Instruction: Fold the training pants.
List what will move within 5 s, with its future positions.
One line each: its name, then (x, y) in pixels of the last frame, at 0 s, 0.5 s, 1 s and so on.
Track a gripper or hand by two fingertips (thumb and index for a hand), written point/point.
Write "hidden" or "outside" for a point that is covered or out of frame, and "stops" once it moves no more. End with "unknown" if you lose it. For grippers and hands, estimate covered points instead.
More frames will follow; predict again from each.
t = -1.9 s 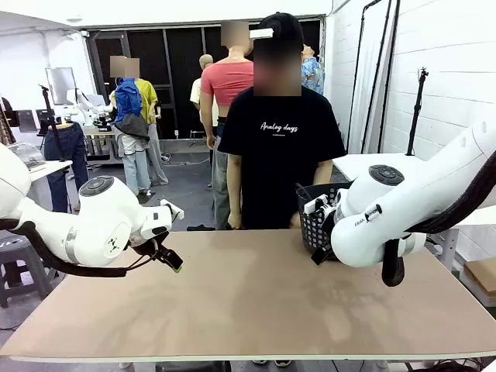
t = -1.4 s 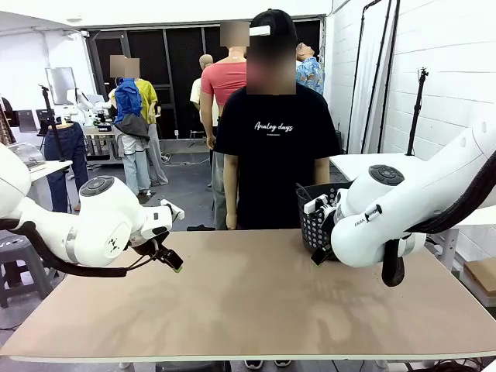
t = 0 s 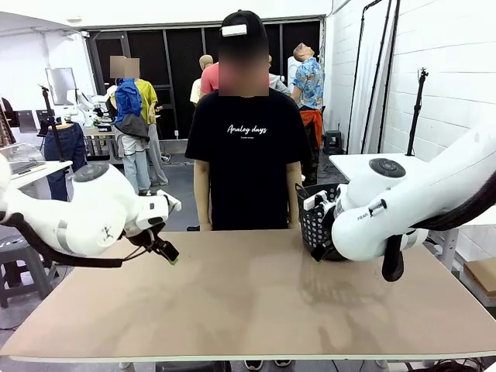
gray training pants: hidden (334, 220) (334, 220) (334, 220) (334, 220) (334, 220) (334, 220) (334, 220) (324, 189) (309, 137) (263, 74)
hand on the left: (211, 236)/(208, 245) (210, 238)/(206, 246) (212, 237)/(209, 246) (221, 236)/(217, 245) (238, 234)/(233, 243) (278, 221)/(277, 229) (319, 207)/(321, 214) (333, 210)/(336, 217) (317, 170)/(321, 178) (287, 101)/(291, 108) (219, 10)/(222, 16)
hand on the right: (290, 231)/(292, 240) (289, 231)/(291, 240) (291, 231)/(293, 240) (293, 230)/(295, 239) outside outside outside outside outside outside (318, 197)/(318, 208)
robot's left gripper: (175, 264)/(154, 251) (161, 241)/(138, 229) (165, 218)/(142, 206) (169, 211)/(145, 199) stops
robot's right gripper: (337, 248)/(316, 262) (344, 222)/(322, 237) (350, 203)/(326, 217) stops

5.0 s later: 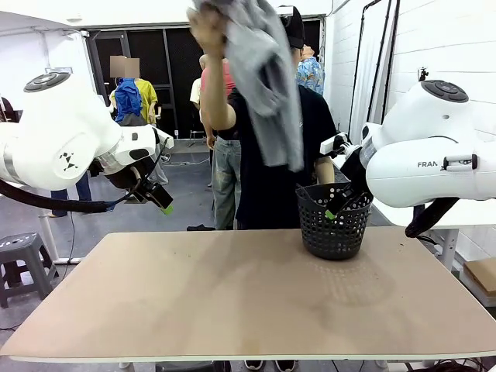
gray training pants: (263, 74) (248, 143) (239, 184) (236, 186) (239, 196) (240, 201) (239, 209) (235, 215) (244, 232) (247, 234) (251, 235)
hand on the left: (219, 10)/(222, 16) (220, 78)/(222, 82) (211, 113)/(213, 119) (208, 136)/(212, 143) (227, 147)/(239, 160) (233, 155)/(238, 167) (226, 177)/(222, 194) (227, 179)/(227, 192) (243, 200)/(242, 210) (236, 194)/(234, 206) (229, 189)/(226, 202)
hand on the right: (318, 197)/(318, 208) (275, 161)/(272, 164) (253, 143)/(248, 143) (246, 140)/(240, 142) (238, 132)/(225, 112) (246, 150)/(239, 162) (253, 164)/(246, 160) (267, 177)/(262, 190) (280, 206)/(281, 219) (282, 196)/(282, 208) (285, 186)/(283, 198)

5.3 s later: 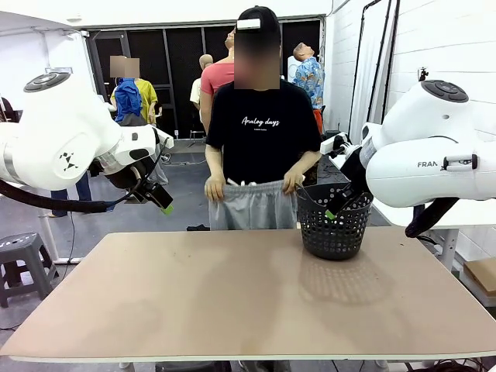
gray training pants: (253, 236) (247, 218) (241, 199) (240, 191) (239, 187) (232, 174) (244, 175) (256, 176) (256, 170) (248, 166) (247, 171)
hand on the left: (225, 185)/(222, 199) (213, 163)/(213, 177) (202, 141)/(204, 155) (197, 130)/(199, 143) (194, 117)/(194, 125) (184, 64)/(186, 57) (201, 66)/(207, 59) (218, 69)/(228, 61) (228, 79)/(231, 94) (228, 76)/(226, 88) (229, 92)/(226, 104)
hand on the right: (286, 180)/(283, 191) (285, 161)/(280, 170) (284, 142)/(277, 149) (280, 130)/(274, 138) (273, 114)/(270, 124) (267, 66)/(262, 77) (262, 69)/(257, 78) (258, 72)/(251, 80) (260, 73)/(254, 81) (262, 83)/(256, 90) (263, 93)/(255, 101)

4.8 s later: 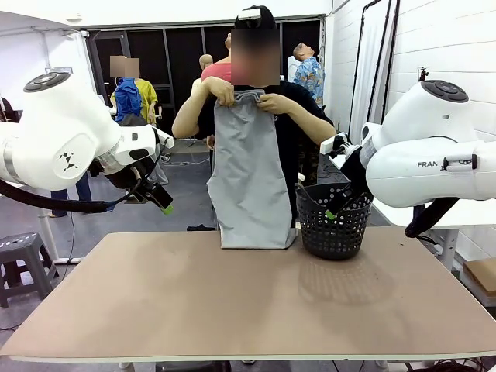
gray training pants: (250, 174) (241, 165) (237, 166) (233, 167) (229, 167) (228, 170) (233, 168) (235, 166) (245, 163) (247, 164) (245, 168)
hand on the left: (233, 93)/(232, 105) (222, 90)/(217, 103) (225, 90)/(224, 104) (227, 92)/(229, 105) (228, 94)/(231, 108) (246, 100)/(233, 115) (240, 95)/(234, 108) (243, 91)/(244, 105) (257, 87)/(256, 101) (261, 90)/(259, 105) (258, 96)/(255, 114)
hand on the right: (263, 96)/(257, 102) (262, 88)/(253, 100) (249, 89)/(242, 98) (254, 99)/(248, 108) (285, 121)/(281, 136) (296, 172)/(297, 185) (300, 203)/(302, 213) (309, 202)/(312, 212) outside outside outside

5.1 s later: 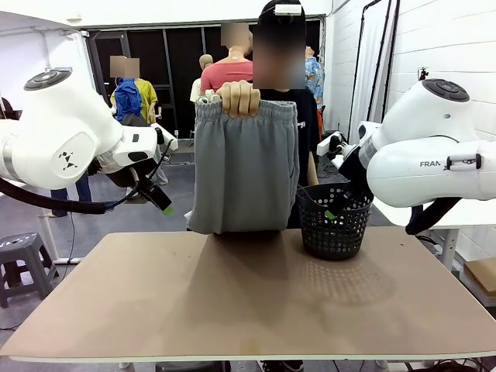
gray training pants: (244, 169) (250, 169) (248, 172) (249, 174) (250, 177) (250, 178) stops
hand on the left: (257, 97)/(253, 115) (264, 98)/(262, 116) (261, 101)/(259, 119) (263, 105)/(260, 122) (263, 109)/(261, 127) (265, 109)/(262, 128) (265, 110)/(262, 128) (266, 111)/(263, 130) (265, 113)/(262, 132) stops
robot's left gripper: (169, 212)/(148, 196) (164, 210)/(154, 186) (157, 223)/(159, 198) (156, 222)/(158, 197) (159, 231)/(166, 205) (173, 231)/(179, 204) (191, 229)/(195, 203) (198, 218)/(199, 192) (213, 206)/(212, 180) (217, 199)/(218, 175) (225, 182)/(225, 159)
robot's right gripper: (349, 198)/(329, 215) (339, 191)/(332, 216) (337, 193)/(337, 220) (337, 191)/(337, 219) (326, 194)/(326, 220) (316, 192)/(316, 218) (305, 187)/(305, 213) (299, 185)/(297, 211) (290, 183)/(288, 207) (286, 174)/(285, 200) (281, 161)/(279, 184)

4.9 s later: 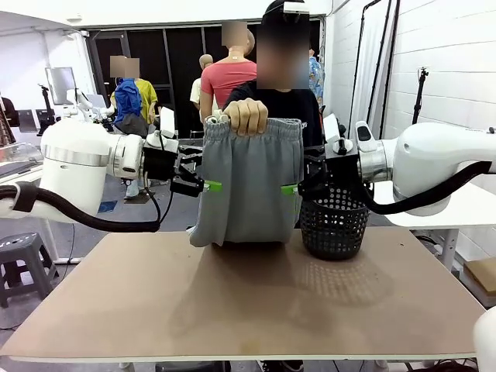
gray training pants: (250, 181) (249, 183) (249, 185) (249, 187) stops
hand on the left: (264, 115)/(261, 133) (268, 118)/(260, 136) (287, 122)/(260, 139) (288, 122)/(263, 142) (283, 122)/(270, 141) (244, 142)/(234, 155) (205, 162)/(199, 169) (232, 215)/(228, 224) (231, 225)/(227, 234) (220, 225)/(216, 235) (216, 225)/(211, 235)
robot's left gripper: (222, 186)/(223, 162) (233, 177)/(233, 156) (237, 175)/(237, 166) (240, 172)/(240, 171) stops
robot's right gripper: (282, 163)/(280, 187) (275, 158)/(274, 178) (272, 162)/(272, 169) (272, 168)/(272, 169) stops

